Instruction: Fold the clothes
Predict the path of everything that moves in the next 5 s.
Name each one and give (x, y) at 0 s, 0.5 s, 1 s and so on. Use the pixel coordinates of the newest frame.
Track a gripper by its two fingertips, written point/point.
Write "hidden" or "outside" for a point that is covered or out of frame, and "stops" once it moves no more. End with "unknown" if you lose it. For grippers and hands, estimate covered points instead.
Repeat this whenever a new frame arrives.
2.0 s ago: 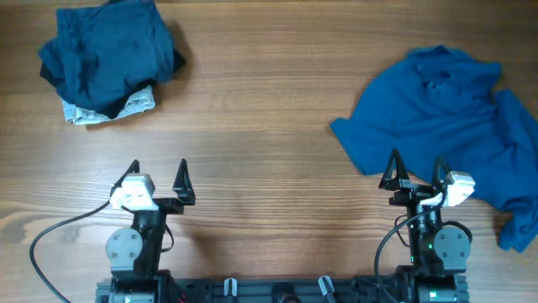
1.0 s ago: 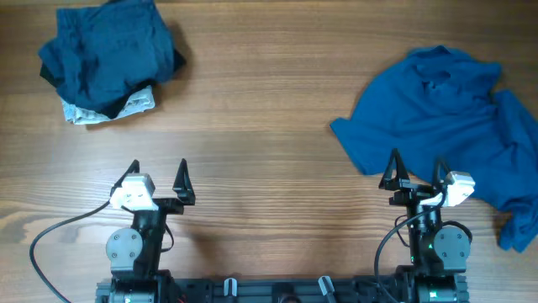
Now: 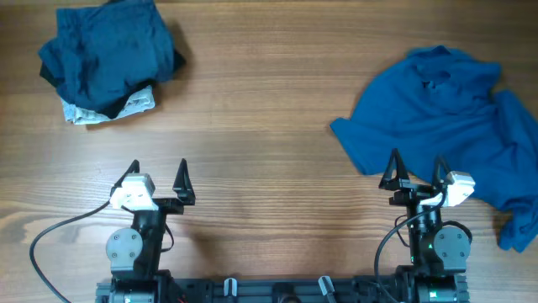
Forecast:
robot's left gripper: (137, 161)/(181, 161) (171, 159)/(207, 170) (186, 149)/(219, 176) (231, 115)/(268, 131) (289, 136)/(320, 160) (322, 157)/(355, 165) (352, 162)/(379, 166) (346, 164)/(379, 160) (346, 142)/(379, 141) (362, 154)/(389, 159) (362, 156)/(372, 158)
robot's right gripper: (396, 150)/(436, 156) (396, 150)/(436, 156) (396, 150)/(435, 156) (396, 150)/(434, 157) (436, 134)/(479, 146) (511, 124)/outside (488, 145)/(506, 186) (506, 166)/(508, 212) (506, 168)/(507, 214) (503, 170)/(505, 216) (501, 171)/(503, 217)

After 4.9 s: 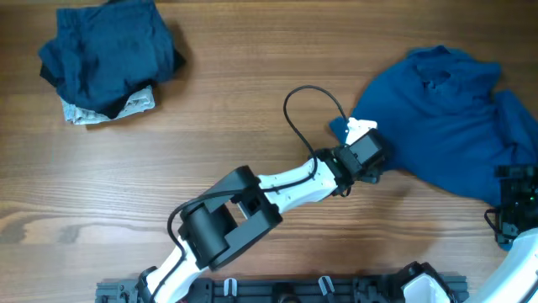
blue polo shirt: (453, 130) (453, 130) (452, 130) (442, 128) (403, 125) (374, 122) (374, 122) (374, 122) (374, 122) (374, 122) (366, 112)
robot's left gripper: (359, 157)/(379, 162) (371, 151)/(377, 152) (366, 153)/(366, 153) (326, 124)/(326, 124) (240, 90)/(243, 87) (228, 119)/(250, 105) (259, 128)/(271, 122) (252, 120)/(253, 120) stops
robot's right gripper: (501, 171)/(503, 217) (501, 171)/(503, 217) (500, 171)/(501, 217) (498, 172)/(499, 218) (486, 180)/(489, 226) (457, 196)/(461, 242) (437, 209)/(441, 254) (427, 209)/(431, 253) (417, 203)/(425, 246) (410, 213)/(417, 248) (419, 220)/(419, 220)

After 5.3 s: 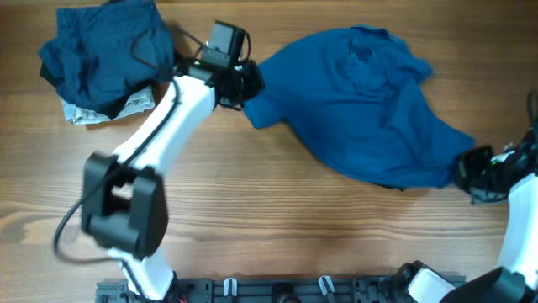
blue polo shirt: (361, 106) (346, 89) (344, 87) (345, 88) (339, 80) (290, 85) (255, 95) stops
black garment: (377, 149) (377, 149) (377, 149) (377, 149) (377, 149) (375, 148) (373, 146) (375, 148) (403, 154) (470, 166) (485, 168)
robot's left gripper: (255, 86)/(255, 86) (230, 86)/(259, 74) (241, 121)/(269, 108) (257, 119)/(273, 108) (255, 96)/(255, 96) (167, 68)/(167, 68) (149, 87)/(174, 66) (147, 90)/(176, 66) (146, 92)/(178, 66) (147, 100)/(179, 74) (155, 132)/(186, 104)
robot's right gripper: (451, 168)/(451, 168) (394, 80)/(394, 80) (385, 79)/(386, 80) (388, 97)/(388, 98) (392, 63)/(392, 63) (326, 54)/(326, 55) (338, 107)/(354, 117) (350, 139)/(350, 139) (397, 157)/(397, 157) (462, 139)/(475, 157) (318, 97)/(352, 106)

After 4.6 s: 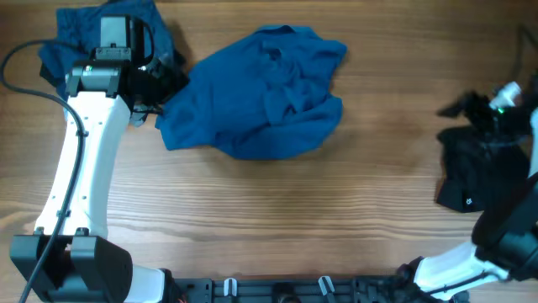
blue polo shirt: (255, 97) (255, 97) (255, 97) (259, 99) (263, 100) (272, 103) (278, 111) (285, 119) (296, 122) (312, 123) (328, 123)
robot's left gripper: (147, 106)/(180, 79) (158, 136)/(188, 109) (165, 149)/(192, 124) (166, 148)/(188, 126) (178, 140)/(179, 139) (178, 132)/(178, 132) (185, 138)/(185, 138) (185, 138)/(186, 138) (188, 138)/(189, 138) (214, 144)/(214, 144) (214, 147)/(215, 147)
robot's right gripper: (435, 113)/(457, 142) (305, 97)/(341, 104) (289, 105)/(326, 106) (284, 123)/(309, 120) (330, 123)/(331, 123) (380, 120)/(384, 121) (374, 127)/(402, 133) (337, 126)/(358, 127) (362, 107)/(363, 107) (460, 73)/(460, 73) (460, 61)/(499, 84)

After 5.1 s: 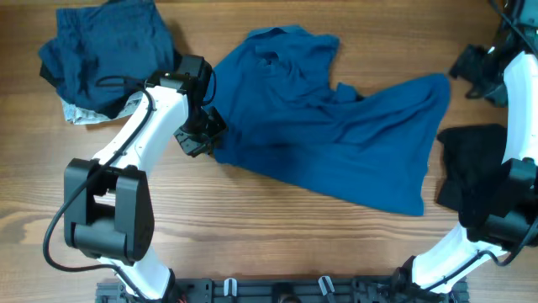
black garment: (488, 167) (488, 167) (488, 167) (517, 165) (529, 164) stops
robot's left gripper: (214, 147)/(215, 147) (214, 145)/(215, 145) (213, 146)/(214, 145) (212, 148)/(213, 148) (212, 149)/(212, 148) (213, 141)/(214, 141) (214, 139)/(215, 138) (214, 138)/(215, 137) (214, 136)/(216, 135) stops
robot's right gripper: (459, 83)/(485, 99) (456, 148)/(456, 148) (475, 174)/(476, 175) (498, 150)/(502, 164) (505, 110)/(507, 148) (430, 146)/(452, 186) (401, 183)/(422, 215) (390, 205)/(397, 215) (396, 191)/(412, 211) (398, 182)/(421, 205) (410, 180)/(411, 181)

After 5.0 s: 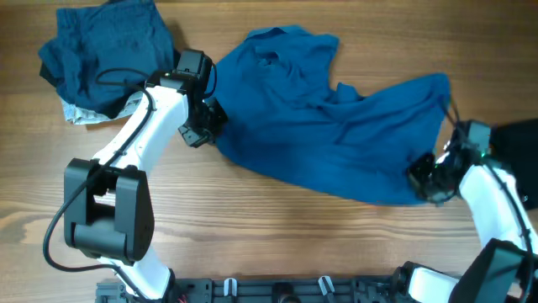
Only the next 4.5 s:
blue polo shirt: (329, 121) (335, 106) (341, 104) (346, 109) (346, 109) (346, 109) (336, 98) stops
robot's left gripper: (216, 134)/(217, 134) (226, 101)/(226, 100) (252, 115)/(253, 115) (249, 115)/(249, 115) (247, 118)/(248, 118) (247, 119)/(247, 119) (246, 120)/(247, 120) (244, 123)/(246, 123) stops
robot's right gripper: (410, 180)/(411, 181) (465, 122)/(465, 122) (442, 137)/(443, 138) (432, 134)/(452, 159) (420, 168)/(437, 191) (421, 168)/(423, 170) (434, 115)/(443, 132) (447, 124)/(462, 159) (450, 137)/(458, 158) (454, 130)/(460, 150)

